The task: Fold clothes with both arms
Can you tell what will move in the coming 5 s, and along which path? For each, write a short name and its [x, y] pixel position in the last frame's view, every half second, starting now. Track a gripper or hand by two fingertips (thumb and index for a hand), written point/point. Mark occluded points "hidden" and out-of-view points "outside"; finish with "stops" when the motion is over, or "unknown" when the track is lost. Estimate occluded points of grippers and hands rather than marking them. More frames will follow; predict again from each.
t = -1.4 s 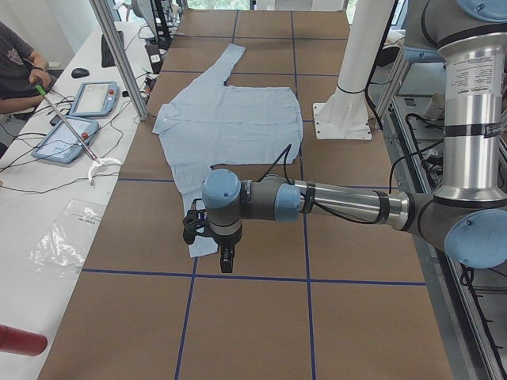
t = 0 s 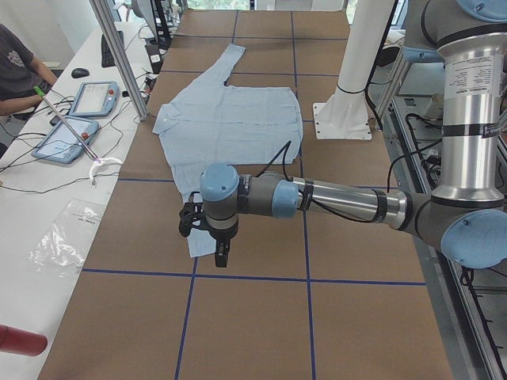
robot's left gripper: [223, 263]/[228, 235] [202, 244]/[212, 218] [203, 233]/[215, 208] [200, 225]/[212, 200] [193, 219]/[203, 193] stops
robot's right gripper: [254, 8]/[254, 1] [248, 13]/[246, 6] [243, 18]/[242, 11] [239, 27]/[238, 21] [235, 34]/[234, 28] [236, 41]/[234, 35] [235, 46]/[232, 40] [235, 47]/[232, 41] stops

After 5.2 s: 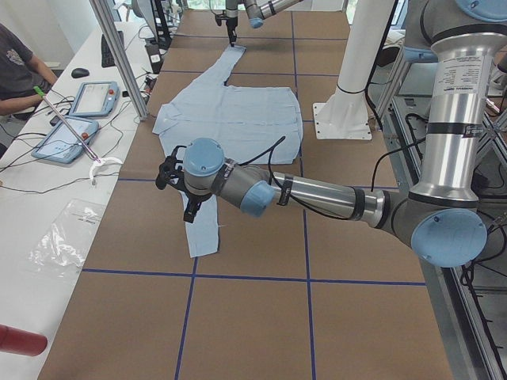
robot's left gripper: [192, 216]/[202, 190] [192, 216]/[202, 190] [193, 216]/[203, 190] [192, 218]/[203, 192] [192, 221]/[202, 195] [190, 231]/[200, 204] [188, 246]/[198, 219] [188, 251]/[197, 223] stops
robot's right gripper: [233, 48]/[232, 45] [232, 46]/[232, 46] [229, 42]/[229, 42] [229, 39]/[229, 39] [231, 50]/[231, 50] [228, 68]/[228, 68] [211, 79]/[211, 79] [195, 97]/[195, 97] [194, 107]/[194, 107] [200, 113]/[200, 113] [194, 119]/[194, 119]

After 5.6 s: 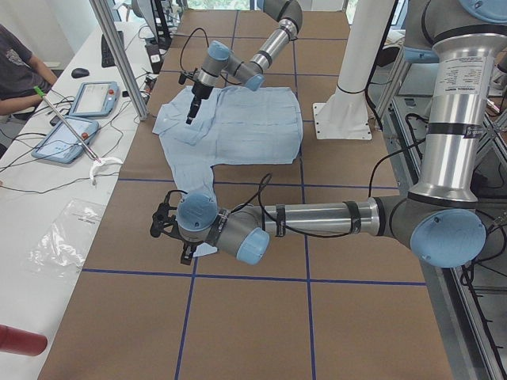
robot's left gripper: [188, 255]/[197, 227] [184, 254]/[193, 226] [182, 252]/[187, 225] [200, 242]/[198, 220] [212, 249]/[209, 231] [216, 255]/[213, 238] [217, 257]/[215, 242] stops
robot's right gripper: [188, 124]/[189, 119] [192, 125]/[194, 117] [203, 107]/[206, 98] [216, 76]/[216, 65] [225, 49]/[223, 40] [229, 45]/[226, 37] stops

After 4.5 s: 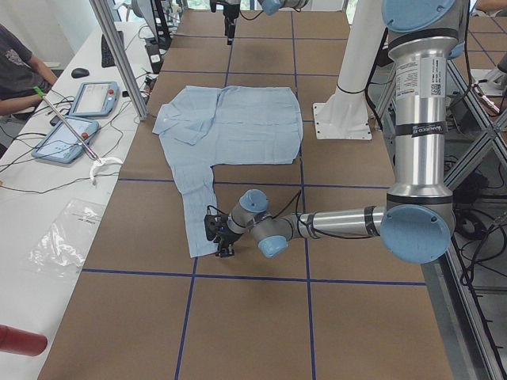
light blue shirt: [223, 139] [223, 139] [223, 138] [224, 137] [224, 135] [227, 131] [229, 126] stops
robot's left gripper: [218, 255]/[216, 243] [218, 255]/[216, 244] [217, 249]/[217, 248] [216, 238]/[216, 238] [209, 201]/[209, 201] [190, 145]/[190, 145] [208, 93]/[208, 93] [229, 75]/[229, 75] [234, 85]/[234, 85] [239, 83]/[237, 79] [241, 95]/[236, 81]
robot's right gripper: [229, 46]/[227, 37] [230, 45]/[227, 37] [230, 45]/[227, 36] [231, 44]/[228, 36] [235, 44]/[234, 35] [245, 40]/[243, 31] [250, 32]/[247, 23] stops

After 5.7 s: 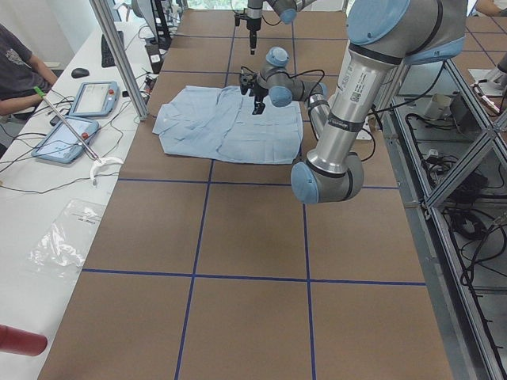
human hand on the left: outside outside outside outside outside outside outside outside outside [13, 51]/[21, 57] [40, 66]/[46, 70]
robot's left gripper: [254, 115]/[251, 98] [266, 127]/[262, 110] [271, 128]/[267, 112] stops
robot's right gripper: [253, 56]/[253, 49] [271, 75]/[271, 67] [285, 88]/[284, 79] [287, 91]/[287, 84] [288, 92]/[287, 86] stops

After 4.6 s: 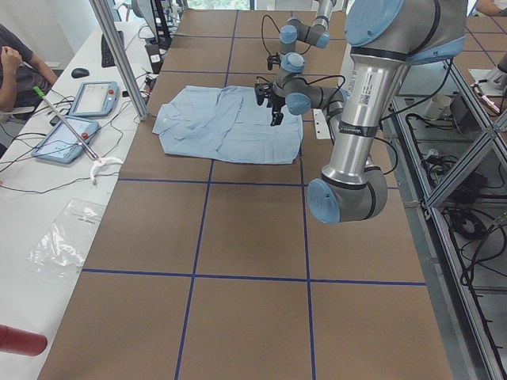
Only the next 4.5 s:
human hand on the left: [13, 51]/[21, 57] [49, 70]/[55, 74] outside outside outside outside outside outside outside outside
robot's left gripper: [272, 125]/[268, 109] [272, 126]/[268, 109] [274, 128]/[270, 111] [289, 141]/[286, 126] [291, 156]/[288, 143] [291, 164]/[288, 152] [290, 167]/[287, 157] stops

